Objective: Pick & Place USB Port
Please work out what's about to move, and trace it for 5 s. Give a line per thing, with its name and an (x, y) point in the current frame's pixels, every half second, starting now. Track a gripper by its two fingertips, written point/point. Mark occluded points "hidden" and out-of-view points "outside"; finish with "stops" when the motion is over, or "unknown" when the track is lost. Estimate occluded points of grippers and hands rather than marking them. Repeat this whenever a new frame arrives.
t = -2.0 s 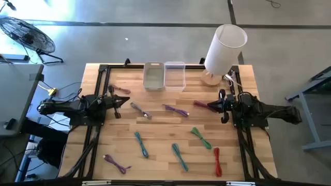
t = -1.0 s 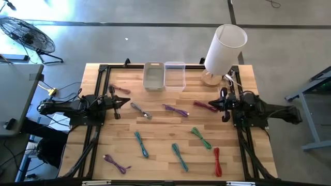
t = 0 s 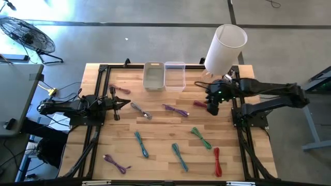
maroon bundled USB cable: (205, 106) (205, 106) (205, 106) (205, 107) (205, 108) (193, 108) (176, 102) (166, 100) (163, 101) (163, 100) (162, 98)
robot's left gripper: (131, 101)/(131, 102) (131, 102)/(131, 102) (131, 102)/(131, 102) (131, 104)/(131, 104) (131, 104)/(131, 104) (130, 105)/(130, 105) (124, 94)/(124, 101) (141, 96)/(139, 105) (155, 94)/(153, 103) (157, 95)/(156, 104) (161, 93)/(160, 97)
robot's right gripper: (204, 103)/(205, 99) (206, 111)/(207, 103) (206, 113)/(207, 106) (208, 110)/(210, 103) (207, 111)/(207, 111) (195, 111)/(195, 110) (174, 102)/(174, 101) (161, 101)/(161, 100) (160, 102)/(159, 102) (159, 101)/(159, 100) (159, 99)/(159, 98)

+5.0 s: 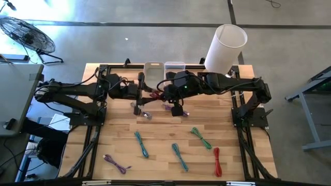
maroon bundled USB cable: (162, 98) (152, 86) (145, 76) (150, 73) (152, 76) (156, 80) stops
robot's left gripper: (161, 93)/(160, 97) (154, 92)/(154, 92) (147, 71)/(147, 71) (152, 69)/(152, 69) (152, 71)/(154, 72) (158, 67)/(160, 69) (156, 89)/(149, 92) (127, 96)/(123, 98) (120, 86)/(120, 87) (111, 84)/(111, 84) (106, 83)/(106, 83)
robot's right gripper: (159, 99)/(159, 98) (165, 102)/(165, 96) (175, 94)/(176, 87) (176, 92)/(177, 85) (176, 97)/(177, 91) (179, 102)/(179, 95) (182, 103)/(181, 97) stops

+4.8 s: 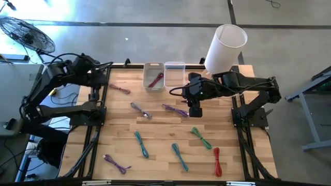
robot's left gripper: (108, 84)/(108, 84) (108, 85)/(107, 86) (110, 81)/(109, 88) (118, 88)/(117, 93) (120, 83)/(120, 88) (120, 84)/(117, 88) (121, 86)/(119, 90) (121, 85)/(119, 89) (122, 86)/(120, 90) (120, 89)/(118, 93) (121, 89)/(120, 90)

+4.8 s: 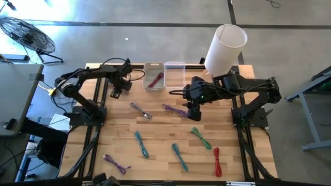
pink bundled USB cable: (119, 88) (120, 88) (121, 89) (128, 74) (122, 53) (136, 65) (149, 75) (153, 78) (154, 82) stops
robot's left gripper: (121, 88)/(120, 92) (121, 92)/(121, 92) (123, 90)/(123, 91) (133, 70)/(133, 70) (124, 52)/(124, 52) (140, 67)/(140, 67) (151, 75)/(150, 75) (153, 77)/(153, 77) (155, 81)/(155, 81) stops
robot's right gripper: (182, 105)/(183, 99) (181, 108)/(182, 102) (183, 112)/(183, 106) (183, 110)/(182, 104) (174, 96)/(175, 89) (166, 88)/(166, 79) (164, 88)/(166, 75) (161, 91)/(163, 79) (158, 92)/(159, 80) (156, 93)/(157, 81) (157, 89)/(158, 79)

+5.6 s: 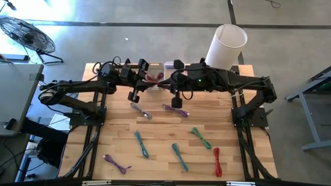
pink bundled USB cable: (157, 83) (164, 83) (170, 84) (169, 79) (162, 71) (168, 69) (172, 68) (172, 69) (172, 75) hidden hidden
robot's left gripper: (157, 81)/(156, 83) (157, 76)/(155, 82) (140, 63)/(140, 71) (124, 64)/(125, 72) (119, 68)/(120, 76) (120, 70)/(121, 78) (122, 75)/(122, 83) (123, 77)/(122, 85) (122, 78)/(122, 86) (123, 76)/(122, 84) (119, 88)/(116, 95)
robot's right gripper: (159, 85)/(159, 84) (172, 81)/(172, 80) (182, 88)/(182, 87) (170, 85)/(171, 85) (165, 78)/(165, 78) (170, 77)/(170, 77) (173, 73)/(173, 73) (173, 74)/(173, 74) (171, 72)/(173, 71) (158, 75)/(161, 72) (153, 88)/(152, 83)

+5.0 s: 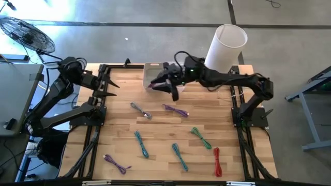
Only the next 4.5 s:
robot's left gripper: (119, 88)/(116, 95) (121, 85)/(119, 93) (116, 87)/(115, 94) (116, 87)/(114, 94) (128, 94)/(125, 100) (135, 103)/(132, 108) (140, 107)/(136, 112) (142, 108)/(138, 113) (141, 106)/(139, 111) (145, 108)/(142, 112)
robot's right gripper: (153, 88)/(152, 83) (179, 101)/(177, 93) (194, 102)/(194, 94) (194, 104)/(194, 96) (195, 106)/(194, 98) (196, 111)/(194, 103) (199, 118)/(196, 110) (205, 128)/(200, 120) (207, 133)/(202, 125) (208, 135)/(203, 126)

